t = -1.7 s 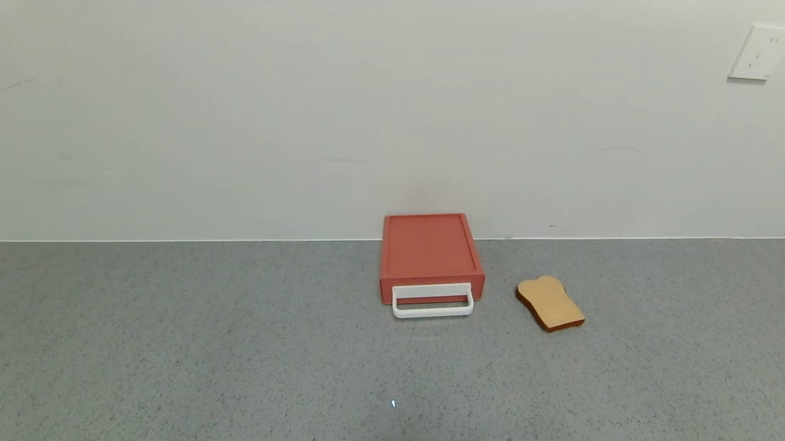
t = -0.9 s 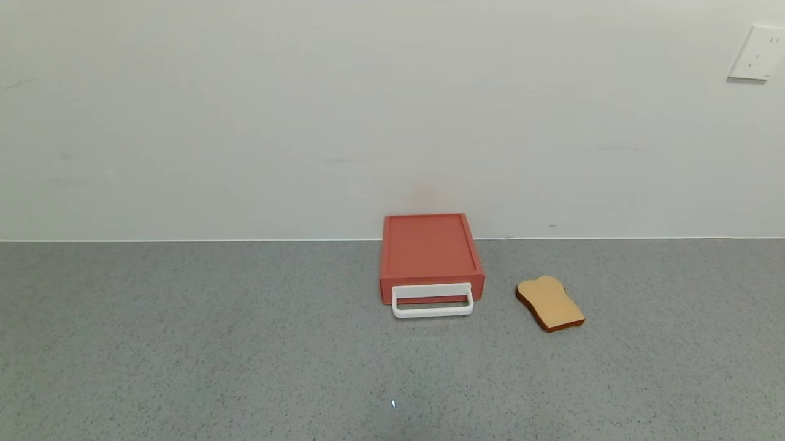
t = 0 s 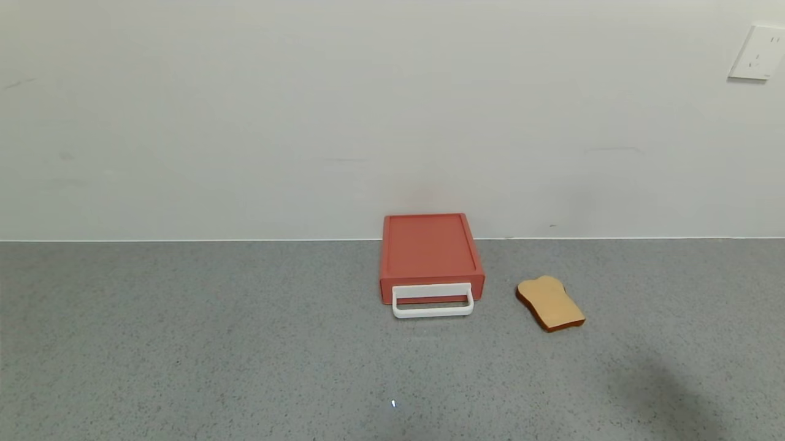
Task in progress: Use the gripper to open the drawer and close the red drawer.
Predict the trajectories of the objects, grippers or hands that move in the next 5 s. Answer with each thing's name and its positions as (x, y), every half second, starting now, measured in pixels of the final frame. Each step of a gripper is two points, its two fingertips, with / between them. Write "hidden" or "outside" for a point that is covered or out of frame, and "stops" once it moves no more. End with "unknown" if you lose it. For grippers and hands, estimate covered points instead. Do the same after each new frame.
robot's right gripper: outside (630, 257)/(664, 251) (553, 261)/(556, 261) (479, 270)/(482, 270) (432, 281)/(435, 280) (409, 292)/(412, 291) (401, 297)/(404, 295) (402, 298)/(404, 297) (402, 298)/(404, 297) (402, 306)/(404, 305) (403, 319)/(406, 318)

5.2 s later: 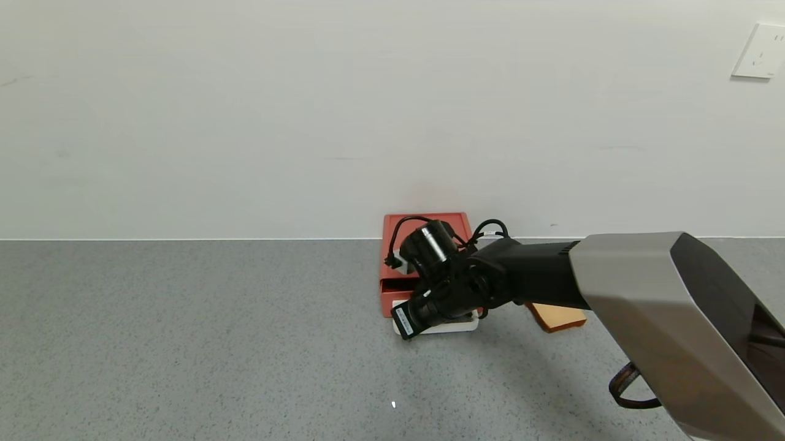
red drawer with white handle: (433, 279) (435, 290) (436, 300) (437, 311) (439, 321) (441, 330) (442, 337) stops
robot's right gripper: (404, 325)/(407, 324) (403, 341)/(406, 339) (402, 354)/(404, 353) (400, 367)/(403, 366) (401, 382)/(404, 380) (401, 400)/(404, 399) (402, 397)/(405, 396) (409, 371)/(413, 370) (493, 297)/(496, 296) (586, 254)/(589, 254) (616, 244)/(618, 244)

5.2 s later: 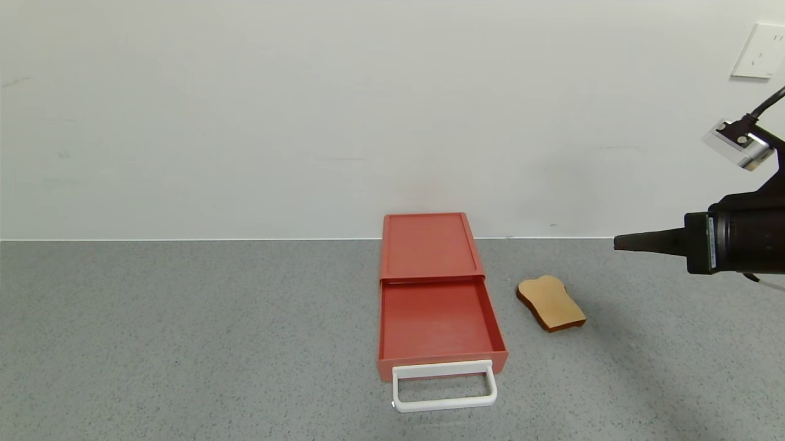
red drawer with white handle: (442, 337) (442, 337) (442, 337) (442, 337) (442, 337) (442, 337) (442, 337) (441, 335) (439, 327) (437, 314) (435, 298)
robot's right gripper: (617, 243)/(619, 243) (594, 276)/(597, 275) (542, 335)/(545, 333) (498, 369)/(501, 368) (471, 378)/(474, 377) (455, 383)/(458, 382) (449, 383)/(453, 382) (441, 374)/(444, 373) (437, 363)/(440, 362) (434, 348)/(437, 346) (425, 325)/(428, 324)

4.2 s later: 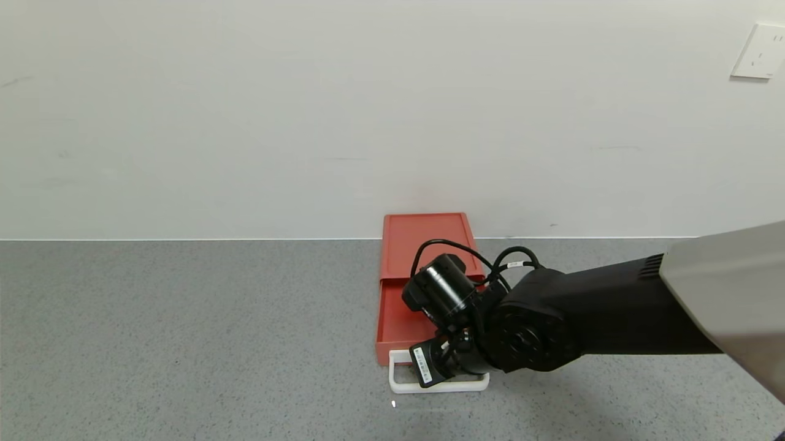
red drawer with white handle: (438, 323) (436, 308) (434, 292) (433, 277) (432, 268) stops
robot's right gripper: (437, 357)/(440, 355) (429, 339)/(432, 338) (424, 319)/(427, 318) (423, 302)/(426, 302) (424, 292)/(426, 292) (425, 291)/(428, 290) (431, 298)/(450, 291) (483, 299)/(524, 280) (612, 316)/(664, 285) outside outside

